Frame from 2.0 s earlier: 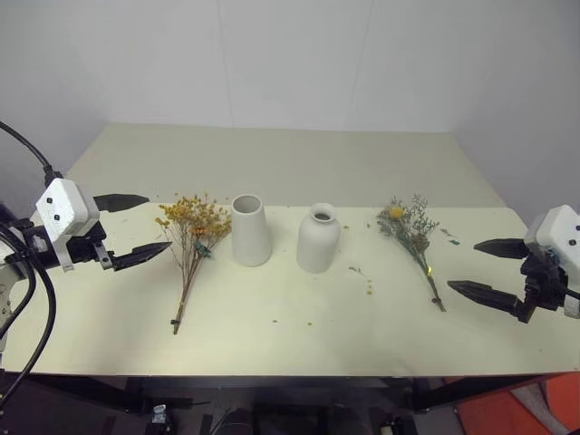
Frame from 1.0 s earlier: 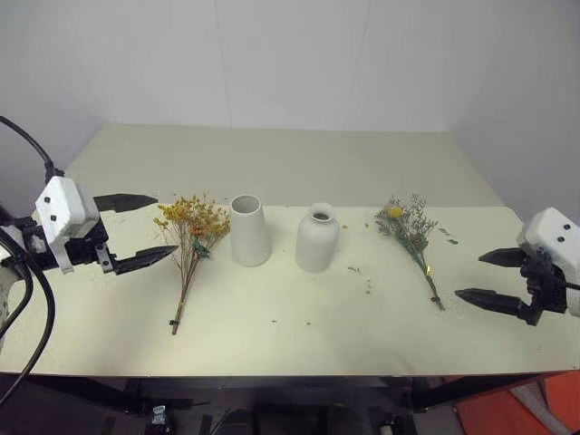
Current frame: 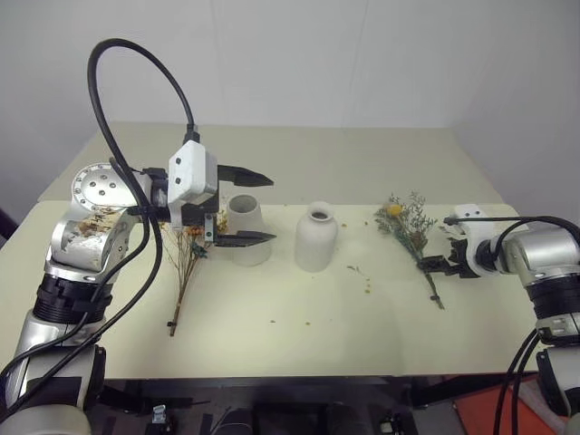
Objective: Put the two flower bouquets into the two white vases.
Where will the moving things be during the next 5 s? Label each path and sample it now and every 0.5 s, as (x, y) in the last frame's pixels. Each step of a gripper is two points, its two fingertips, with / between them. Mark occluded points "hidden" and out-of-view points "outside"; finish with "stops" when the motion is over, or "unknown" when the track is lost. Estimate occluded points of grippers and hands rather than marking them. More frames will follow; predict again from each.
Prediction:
green dried bouquet with yellow ball flower and pine cone: (411, 237) (410, 233) (408, 228) (412, 165) (391, 71) (351, 88) (323, 110) (323, 134) (334, 151) (326, 183) (324, 182)
left gripper: (274, 183)/(276, 237) (277, 198)/(278, 249) (274, 210)/(275, 259) (261, 211)/(264, 259) (244, 204)/(250, 251) (238, 202)/(246, 248) (234, 200)/(244, 245) (234, 198)/(244, 245) (234, 198)/(244, 245) (224, 198)/(236, 244) (180, 203)/(201, 244)
right gripper: (444, 257)/(417, 265) (435, 256)/(416, 261) (427, 252)/(419, 256) (415, 208)/(411, 210) (369, 142)/(363, 143) (335, 156)/(330, 157) (312, 172)/(307, 173) (315, 187)/(307, 190) (338, 181)/(299, 200) (345, 203)/(313, 230) (390, 194)/(361, 227)

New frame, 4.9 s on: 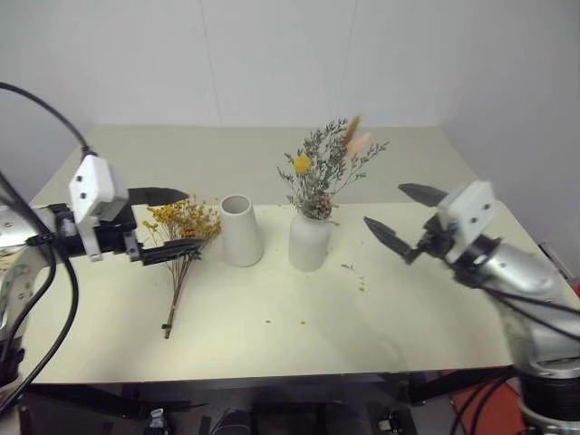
yellow dried bouquet with orange and teal flowers: (185, 250) (187, 248) (189, 247) (189, 247) (191, 247) (187, 232) (157, 133) (164, 33) (216, 46) (235, 79) (243, 113)
left gripper: (189, 196)/(208, 240) (143, 230)/(173, 258) (141, 247)/(174, 265) (162, 253)/(191, 270) (183, 262)/(202, 274) (182, 255)/(189, 259) (167, 178)/(171, 181) (195, 91)/(198, 95) (243, 104)/(245, 108) (255, 132)/(257, 135) (246, 150)/(251, 163)
right gripper: (398, 187)/(363, 217) (360, 222)/(352, 270) (345, 248)/(346, 301) (346, 255)/(347, 307) (347, 261)/(347, 311) (347, 260)/(347, 310) (343, 255)/(341, 305) (341, 234)/(326, 279) (344, 231)/(320, 272) (347, 236)/(322, 275) (348, 237)/(323, 277)

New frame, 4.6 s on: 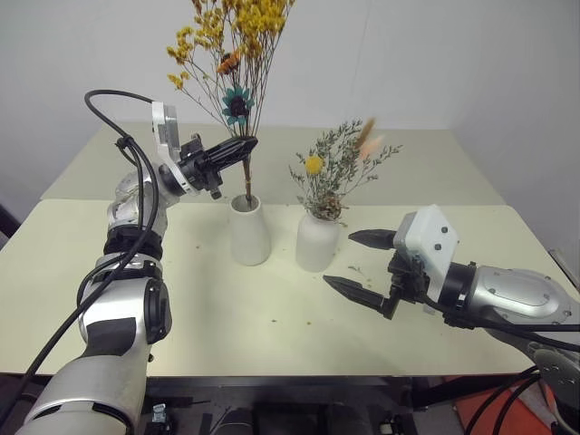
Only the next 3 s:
yellow dried bouquet with orange and teal flowers: (237, 86) (244, 120) (252, 153) (252, 169) (253, 174) stops
left gripper: (256, 138)/(257, 140) (243, 153)/(250, 168) (231, 168)/(242, 196) (203, 169)/(220, 200) (159, 174)/(179, 207) (161, 192)/(178, 233) (165, 196)/(182, 240)
right gripper: (348, 237)/(323, 276) (348, 238)/(323, 277) (349, 239)/(324, 277) (351, 238)/(327, 276) (356, 241)/(332, 279) (422, 244)/(397, 281) (468, 235)/(438, 272)

